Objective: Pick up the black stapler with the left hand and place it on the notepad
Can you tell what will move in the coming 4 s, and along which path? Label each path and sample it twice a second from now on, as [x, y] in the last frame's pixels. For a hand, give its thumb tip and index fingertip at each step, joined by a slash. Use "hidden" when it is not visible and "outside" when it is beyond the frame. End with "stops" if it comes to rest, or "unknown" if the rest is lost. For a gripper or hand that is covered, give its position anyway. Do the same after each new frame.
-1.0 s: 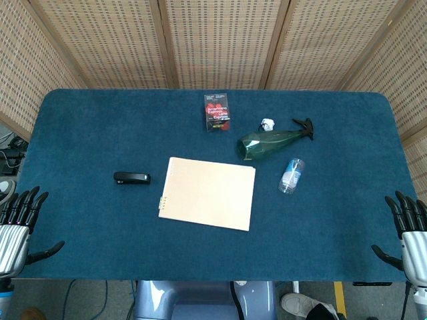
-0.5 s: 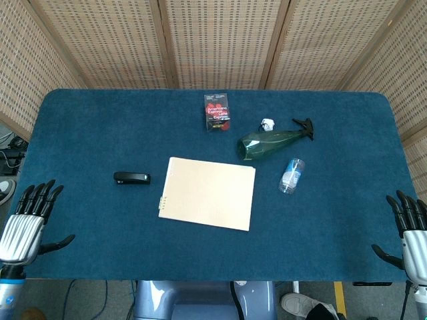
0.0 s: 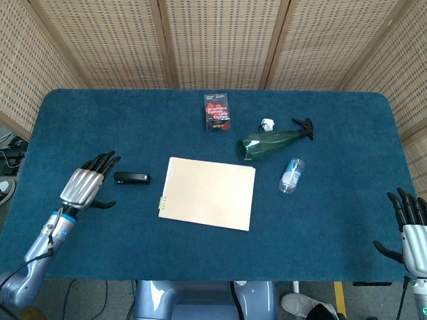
black stapler: [132, 178] [132, 178] [132, 178] [132, 178] [132, 177] [134, 173] [155, 172] [193, 187] [204, 196]
left robot hand: [115, 203]/[120, 157] [138, 187]/[142, 165] [138, 187]/[141, 168] [139, 187]/[142, 171] [141, 185]/[142, 171] [144, 181]/[145, 167] [164, 182]/[168, 168] [201, 196]/[208, 183] [211, 205]/[218, 193]
right robot hand: [374, 242]/[388, 193] [380, 238]/[396, 190] [380, 238]/[397, 190] [380, 238]/[397, 190] [381, 238]/[397, 190] [381, 238]/[398, 190] [384, 238]/[402, 190] [388, 238]/[408, 189] [390, 237]/[412, 190]

